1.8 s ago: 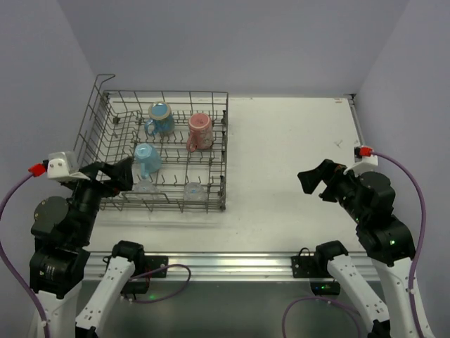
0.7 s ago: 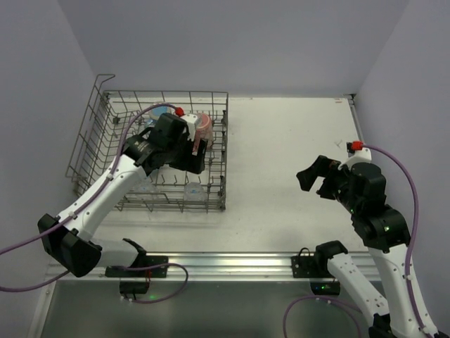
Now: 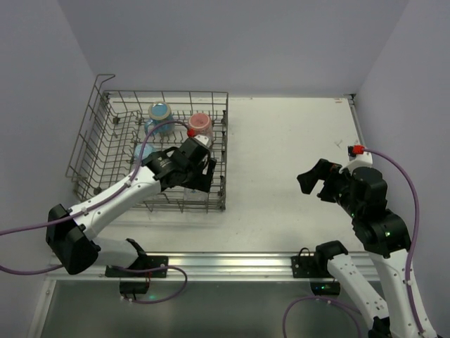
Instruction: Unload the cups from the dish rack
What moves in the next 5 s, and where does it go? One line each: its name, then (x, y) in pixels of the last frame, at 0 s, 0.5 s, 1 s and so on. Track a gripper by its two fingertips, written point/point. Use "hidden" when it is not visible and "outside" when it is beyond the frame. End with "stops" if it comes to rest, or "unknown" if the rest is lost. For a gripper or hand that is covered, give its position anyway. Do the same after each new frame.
clear plastic cup: (194, 192) hidden hidden hidden hidden (210, 169) (220, 173) (227, 176) (229, 177) (246, 156) (301, 155)
robot's left gripper: (186, 180)/(208, 186) (186, 186)/(208, 190) (184, 191)/(207, 194) (186, 191)/(204, 193) (186, 161)/(205, 163) (197, 161)/(211, 168) (213, 165)/(224, 175) (217, 167)/(226, 178) (218, 170)/(227, 182) (164, 150)/(183, 158) (142, 163)/(169, 160)
robot's right gripper: (300, 176)/(323, 182) (299, 177)/(323, 183) (299, 177)/(322, 183) (299, 178)/(322, 184) (288, 170)/(310, 176) (261, 160)/(265, 168) (253, 161)/(251, 171) (240, 165)/(236, 173) (238, 168)/(238, 168) (243, 166)/(243, 166) (306, 139)/(306, 139)

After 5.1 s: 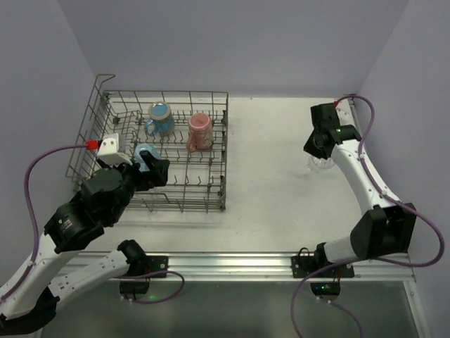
robot's left gripper: (141, 163)/(169, 160) (145, 166)/(174, 163) (143, 166)/(172, 164) (145, 167)/(174, 164) (125, 161)/(153, 155) (130, 171)/(157, 168) (138, 183)/(163, 179) (138, 190)/(163, 185) (136, 192)/(162, 187) (143, 197)/(162, 193) (138, 186)/(157, 182)
robot's right gripper: (313, 152)/(313, 152) (311, 154)/(311, 154) (310, 155)/(310, 155) (304, 155)/(312, 158) (308, 135)/(329, 146) (288, 146)/(311, 151) (292, 150)/(314, 153) (292, 154)/(314, 155) (292, 155)/(314, 156) (292, 156)/(314, 157) (287, 157)/(308, 158)

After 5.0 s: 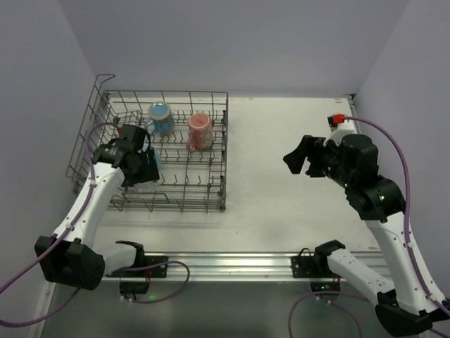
clear plastic cup: (146, 182) (168, 169) (191, 155) (209, 150) (214, 151) (228, 142) (260, 132) (287, 136) (313, 140) (319, 150) (319, 152)
robot's left gripper: (137, 184)/(156, 180) (151, 152)/(168, 148) (190, 141)/(198, 145) (203, 149)/(208, 157) (209, 149)/(214, 156) (207, 148)/(215, 159) (165, 132)/(187, 133) (158, 149)/(182, 146) (160, 156)/(183, 154) (160, 155)/(184, 154) (154, 151)/(179, 147)
robot's right gripper: (286, 157)/(307, 158) (266, 155)/(285, 157) (238, 146)/(242, 153) (236, 132)/(231, 143) (223, 139)/(220, 145) (219, 141)/(219, 141) (272, 117)/(272, 117) (308, 121)/(308, 121) (312, 131)/(313, 131) (312, 142)/(313, 142) (311, 146)/(312, 146)

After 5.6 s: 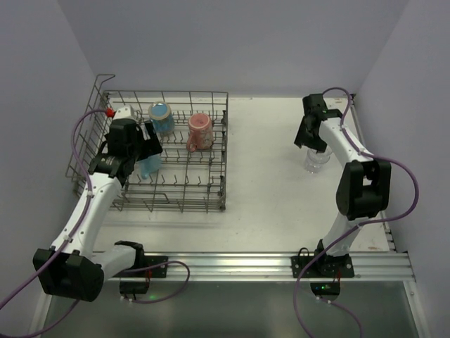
plain light blue mug: (148, 159) (148, 159) (148, 159) (148, 159) (148, 159) (148, 159) (148, 160) (148, 159) (149, 146) (158, 135) (172, 122)
robot's left gripper: (133, 151)/(158, 144) (128, 150)/(154, 141) (127, 155)/(152, 147) (134, 155)/(158, 150) (136, 155)/(160, 152) (137, 156)/(160, 153) (140, 155)/(158, 153) (139, 156)/(157, 154) (136, 140)/(156, 138) (145, 132)/(163, 130) (160, 120)/(172, 118)
robot's right gripper: (303, 147)/(317, 151) (298, 140)/(319, 146) (284, 143)/(306, 147) (278, 148)/(300, 151) (275, 147)/(297, 150) (273, 148)/(295, 151) (272, 150)/(293, 152) (271, 150)/(292, 152) (269, 148)/(290, 150) (253, 143)/(271, 146) (240, 143)/(248, 147)

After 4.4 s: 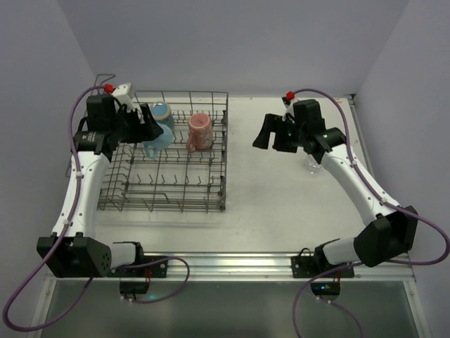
plain light blue mug: (156, 137) (171, 123) (179, 118) (181, 118) (182, 120) (184, 121) (186, 121) (186, 119) (184, 121) (190, 128) (215, 125)
robot's left gripper: (144, 133)/(162, 130) (157, 121)/(171, 119) (170, 118)/(174, 116) (173, 116)/(172, 115) (176, 122)/(174, 119) (179, 123)/(176, 120) (182, 123)/(178, 119) (182, 122)/(177, 118) (182, 123)/(176, 119) (180, 125)/(179, 121) (161, 125)/(164, 119)
robot's right gripper: (255, 144)/(273, 147) (241, 144)/(251, 148) (227, 133)/(228, 133) (208, 140)/(207, 141) (200, 143)/(197, 142) (193, 142)/(190, 140) (190, 142)/(188, 140) (189, 139)/(188, 138) (188, 140)/(188, 139) (194, 147)/(194, 146) (217, 142)/(217, 142)

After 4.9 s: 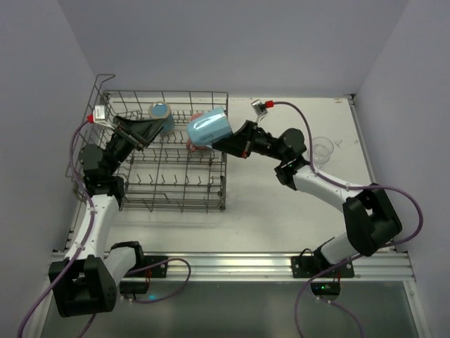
plain light blue mug: (210, 127) (253, 108) (267, 122) (272, 127) (276, 132) stops
robot's left gripper: (161, 125)/(164, 119) (159, 109)/(176, 104) (166, 121)/(188, 116) (171, 120)/(195, 118) (174, 121)/(198, 121) (175, 123)/(199, 124) (184, 120)/(206, 124) (190, 115)/(210, 122) (193, 121)/(212, 129) (195, 125)/(213, 132) (194, 125)/(213, 132)
robot's right gripper: (214, 144)/(214, 144) (252, 123)/(254, 123) (265, 134)/(268, 135) (276, 142)/(278, 142) (275, 144)/(278, 144) (274, 144)/(277, 144) (267, 144)/(280, 145) (262, 144)/(283, 146) (261, 147)/(281, 149) stops

